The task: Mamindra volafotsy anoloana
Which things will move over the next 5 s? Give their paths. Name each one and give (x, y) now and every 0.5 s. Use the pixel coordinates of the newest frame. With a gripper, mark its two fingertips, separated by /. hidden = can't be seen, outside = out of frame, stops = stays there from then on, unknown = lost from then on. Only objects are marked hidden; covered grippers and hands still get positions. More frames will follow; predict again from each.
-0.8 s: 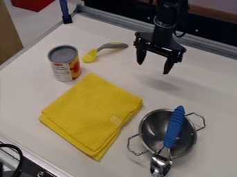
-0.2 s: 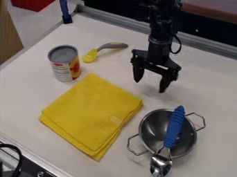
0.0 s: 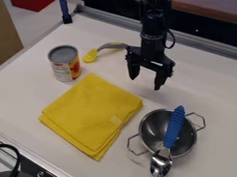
silver two-handled pot: (167, 133) (167, 133) (167, 133) (167, 133) (167, 133) (167, 133) (168, 134) (167, 136) (167, 136) (170, 125) (175, 99)
blue-handled metal spoon: (168, 142) (168, 142) (168, 142) (168, 142) (168, 142) (169, 142) (169, 142) (167, 144) (166, 144) (170, 134) (177, 107)
black robot gripper: (133, 79)/(156, 90) (124, 87)/(146, 99) (129, 104)/(151, 116) (129, 107)/(152, 118) (133, 106)/(154, 116) (130, 118)/(149, 127) (136, 126)/(147, 131) (141, 133)/(145, 135) (143, 131)/(147, 131) (146, 120)/(150, 120) (151, 98)/(155, 97)

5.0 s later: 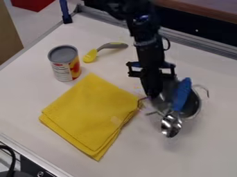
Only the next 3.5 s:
silver two-handled pot: (175, 99) (167, 79) (160, 69) (157, 64) (157, 62) (155, 63) (154, 63) (153, 63)
blue-handled metal spoon: (177, 107) (171, 86) (164, 74) (162, 69) (162, 67) (160, 68) stops
black robot gripper: (151, 98)/(155, 97) (144, 80)/(148, 80) (139, 71)/(143, 71) (137, 67)/(141, 67) (138, 66)/(142, 65) (136, 66)/(140, 65) (128, 67)/(142, 64) (123, 67)/(143, 62)

